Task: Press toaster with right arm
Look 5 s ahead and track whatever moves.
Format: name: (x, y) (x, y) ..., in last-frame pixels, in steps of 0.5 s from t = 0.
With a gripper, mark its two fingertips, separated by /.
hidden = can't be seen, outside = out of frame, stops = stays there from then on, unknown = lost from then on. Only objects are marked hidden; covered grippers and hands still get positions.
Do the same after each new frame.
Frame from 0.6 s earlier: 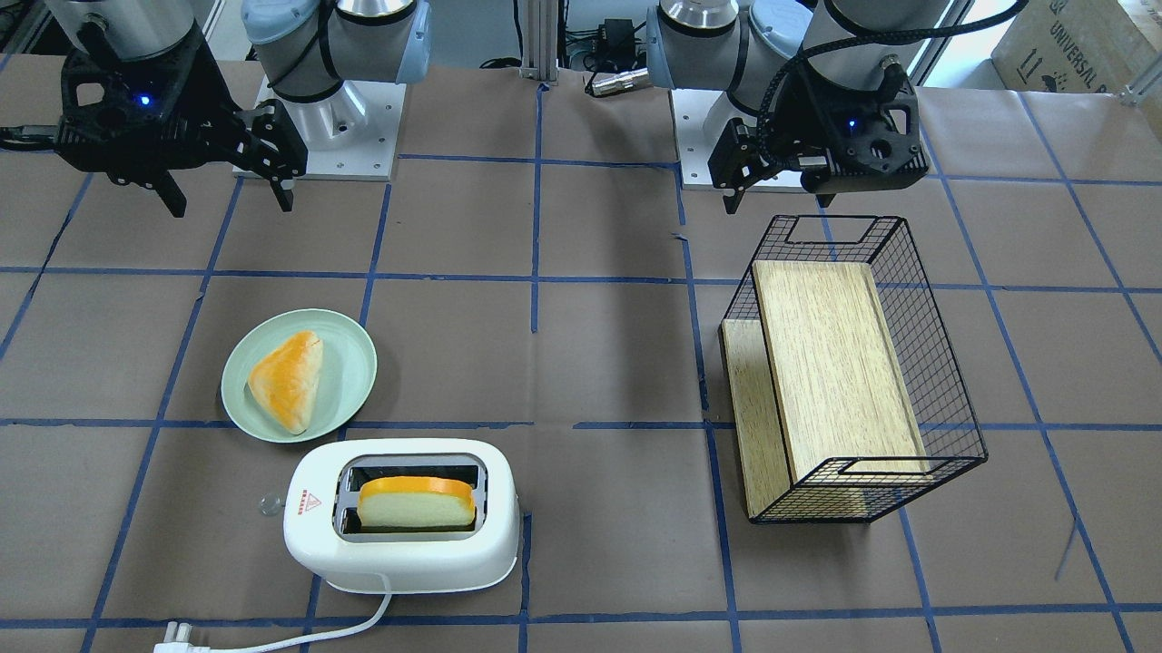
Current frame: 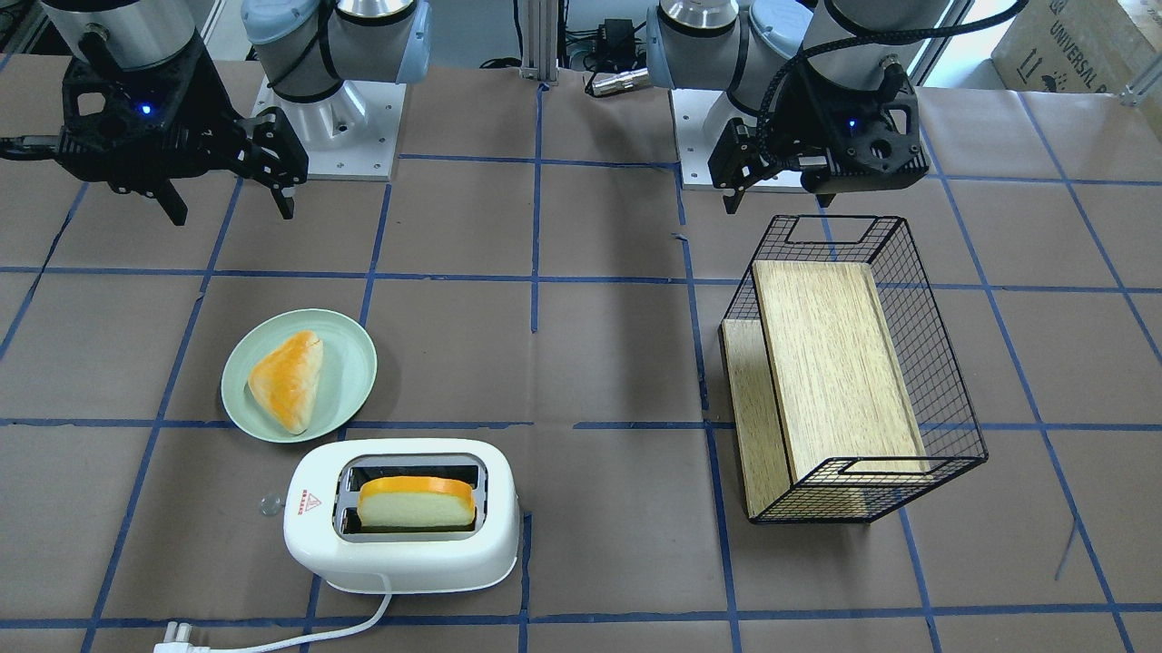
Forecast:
robot's right gripper: (286, 216)/(187, 222) (283, 239)/(184, 246) (226, 293)/(174, 305) (195, 366)/(195, 366) (238, 423)/(238, 423) (259, 466)/(258, 466) (259, 499)/(259, 500) (261, 509)/(261, 509) (267, 516)/(267, 516) (272, 529)/(272, 529) (275, 541)/(275, 541)

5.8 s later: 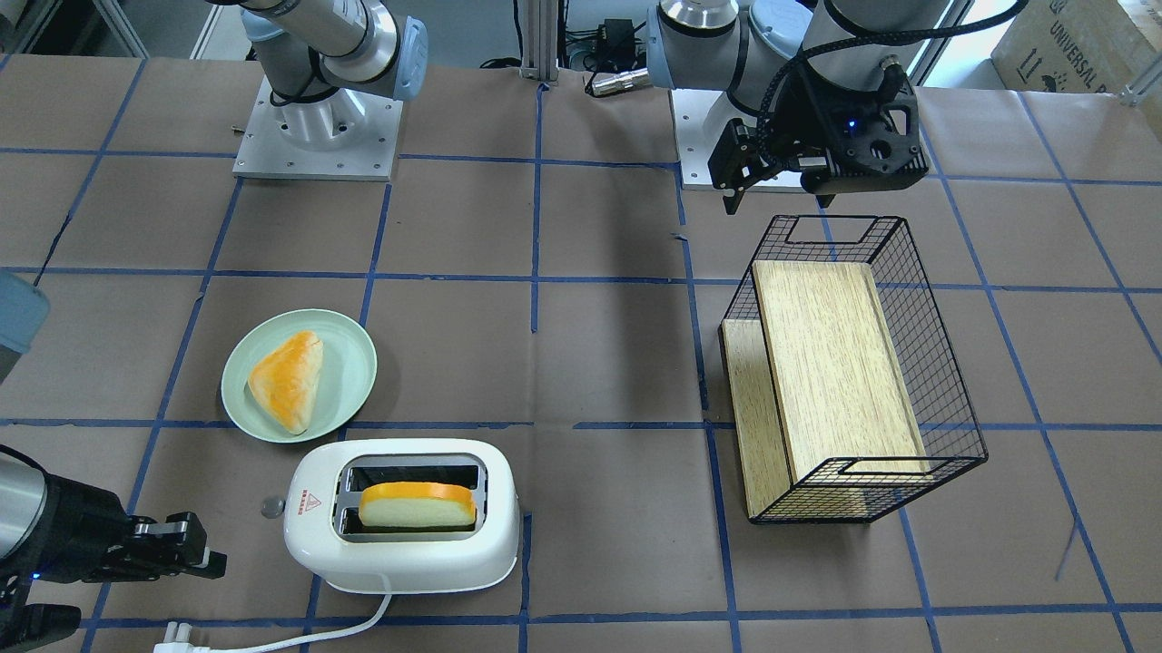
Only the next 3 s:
robot's right gripper: (225, 566)/(223, 566) (218, 480)/(171, 493) (254, 437)/(158, 463) (214, 310)/(105, 326) (285, 214)/(184, 223) (291, 217)/(192, 221) (297, 223)/(201, 223)

